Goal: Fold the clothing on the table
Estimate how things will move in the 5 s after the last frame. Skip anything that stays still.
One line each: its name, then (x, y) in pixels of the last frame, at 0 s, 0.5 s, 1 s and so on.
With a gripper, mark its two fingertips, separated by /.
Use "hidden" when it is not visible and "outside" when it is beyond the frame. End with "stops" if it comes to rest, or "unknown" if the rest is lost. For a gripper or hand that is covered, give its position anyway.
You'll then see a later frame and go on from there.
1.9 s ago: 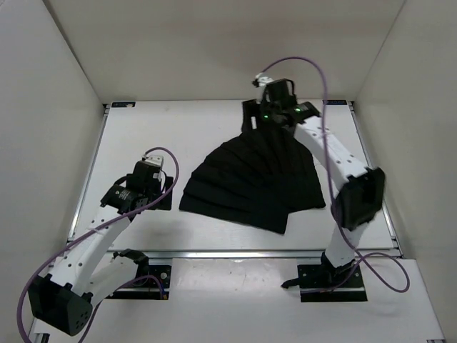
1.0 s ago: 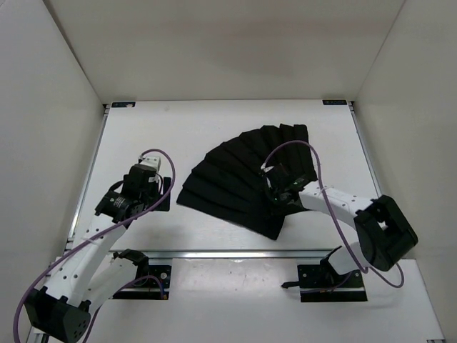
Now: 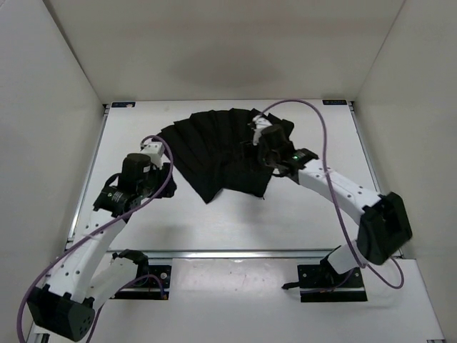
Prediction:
black pleated skirt: (224, 149) (224, 149) (223, 149) (223, 149) (231, 153) (243, 163) (226, 123) (218, 117) (229, 177) (233, 181) (234, 182)
left gripper: (170, 164)/(174, 193) (179, 178)/(196, 202) (186, 189)/(197, 203) (200, 195)/(205, 201) (187, 186)/(189, 190) (173, 153)/(175, 157) (165, 92)/(165, 97) (169, 137)/(170, 142) (178, 210)/(181, 214) (185, 221)/(187, 226) (188, 225)/(190, 229)
right gripper: (243, 145)/(247, 167) (260, 174)/(261, 191) (264, 187)/(265, 194) (264, 189)/(265, 194) (277, 180)/(277, 185) (296, 147)/(297, 152) (287, 88)/(288, 94) (275, 126)/(275, 131) (286, 206)/(285, 210) (286, 214)/(285, 219) (285, 217)/(284, 222)

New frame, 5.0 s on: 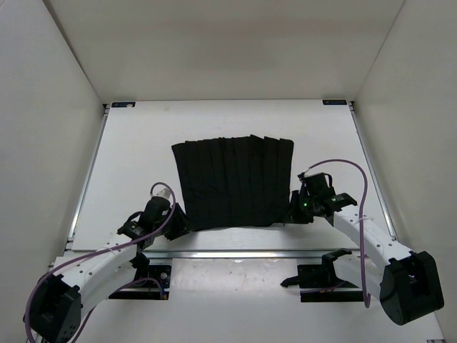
black pleated skirt: (234, 182) (233, 184) (233, 183) (235, 180) (236, 177) (236, 177) (235, 176) (240, 173) (242, 167) (228, 168) (228, 167)
left gripper: (188, 225)/(190, 229) (181, 215)/(183, 219) (180, 197)/(179, 202) (184, 172)/(179, 178) (185, 149)/(175, 157) (181, 180)/(178, 194) (181, 197)/(182, 208) (190, 196)/(192, 200) (203, 189)/(205, 194) (203, 189)/(205, 193) (193, 177)/(206, 191)
right gripper: (285, 217)/(284, 222) (290, 214)/(289, 218) (289, 198)/(290, 202) (283, 170)/(288, 174) (281, 150)/(291, 155) (290, 169)/(298, 181) (292, 180)/(296, 190) (298, 175)/(300, 180) (285, 143)/(287, 148) (215, 165)/(218, 171) (205, 166)/(213, 173)

